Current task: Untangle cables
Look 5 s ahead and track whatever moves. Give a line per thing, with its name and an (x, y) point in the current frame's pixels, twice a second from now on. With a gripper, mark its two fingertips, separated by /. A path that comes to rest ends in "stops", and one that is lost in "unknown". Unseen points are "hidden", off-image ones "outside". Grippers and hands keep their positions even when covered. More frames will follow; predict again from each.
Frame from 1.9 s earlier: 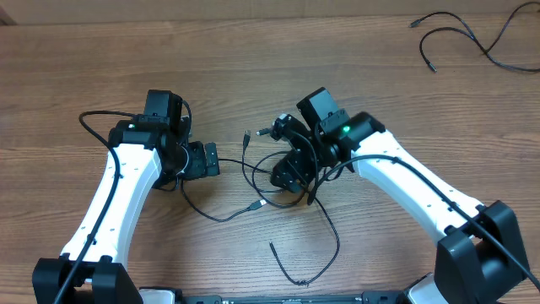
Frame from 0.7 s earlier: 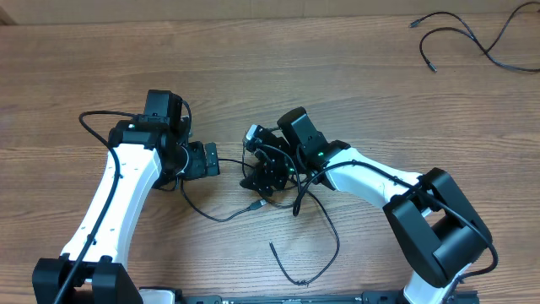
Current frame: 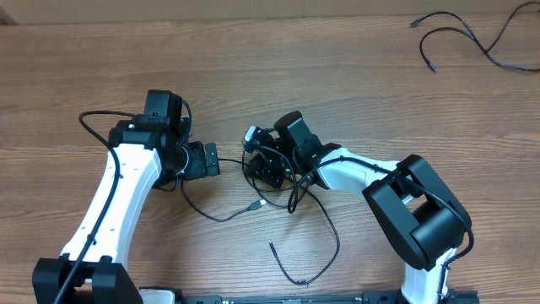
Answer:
long black USB cable: (263, 211) (273, 198) (283, 186) (298, 167) (314, 146) (330, 126) (374, 110) (423, 94) (449, 102) (464, 121) (479, 141)
thin black cable: (277, 173) (279, 170) (282, 166) (287, 169) (293, 173) (299, 178) stops
robot's right gripper: (248, 171)/(251, 164) (249, 167)/(249, 167) (276, 141)/(276, 141) (320, 83)/(320, 83) (352, 71)/(352, 71) (352, 80)/(352, 79) (389, 61)/(389, 61) (474, 43)/(475, 43) (508, 42)/(508, 42) outside outside

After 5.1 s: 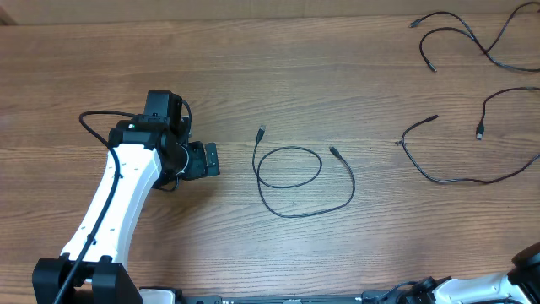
robot's right gripper: outside outside (408, 54)/(418, 56) (292, 161)/(327, 149) (262, 205)/(292, 183) (259, 195)/(293, 182) (254, 202)/(280, 193) (256, 193)/(272, 188) (263, 189)/(264, 188) (273, 195)/(273, 195) (293, 149)/(293, 149)

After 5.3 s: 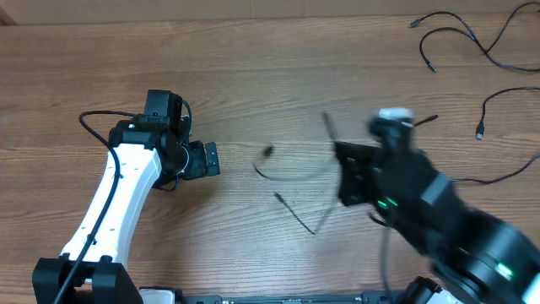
thin black cable: (310, 176) (418, 199) (405, 198) (380, 182) (384, 164) (441, 181) (463, 189) (486, 197) (506, 200) (506, 197) (505, 193)
robot's right gripper: (339, 147)/(339, 147) (431, 175)/(431, 175) (442, 172)/(442, 172) (394, 146)/(394, 146) (427, 127)/(427, 127) (511, 152)/(511, 152) outside outside outside outside outside

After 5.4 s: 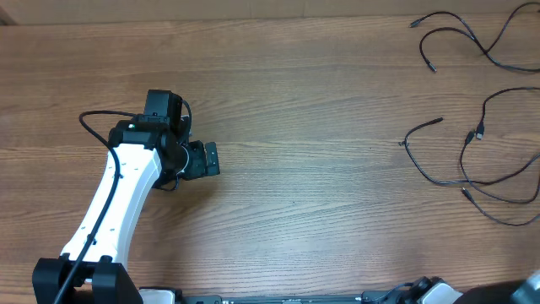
robot's left gripper: (176, 176)/(216, 167) (176, 176)/(216, 167) (176, 176)/(216, 167) (176, 176)/(216, 167) (176, 176)/(216, 167) (176, 176)/(216, 167) (176, 176)/(216, 167) (176, 176)/(216, 167) (176, 176)/(216, 167) (176, 176)/(216, 167) (169, 166)/(211, 158)
robot's right gripper: outside (389, 83)/(419, 94) (336, 125)/(380, 121) stops

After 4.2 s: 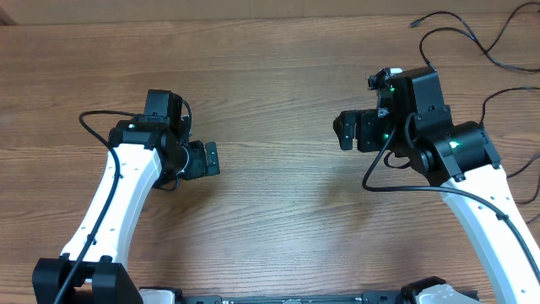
robot's left gripper: (176, 176)/(216, 167) (176, 174)/(216, 166) (164, 165)/(208, 157) (167, 233)/(208, 226) (164, 164)/(208, 169) (166, 144)/(215, 162) (170, 165)/(216, 181) (163, 174)/(208, 183) stops

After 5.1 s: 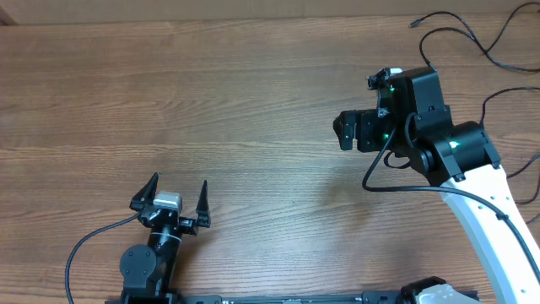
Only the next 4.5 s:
robot's right gripper: (337, 125)/(381, 121) (338, 127)/(382, 123) (343, 130)/(386, 124) (362, 160)/(403, 154) (372, 177)/(412, 173) (376, 175)/(417, 170) (385, 168)/(429, 163) (379, 173)/(423, 167) stops

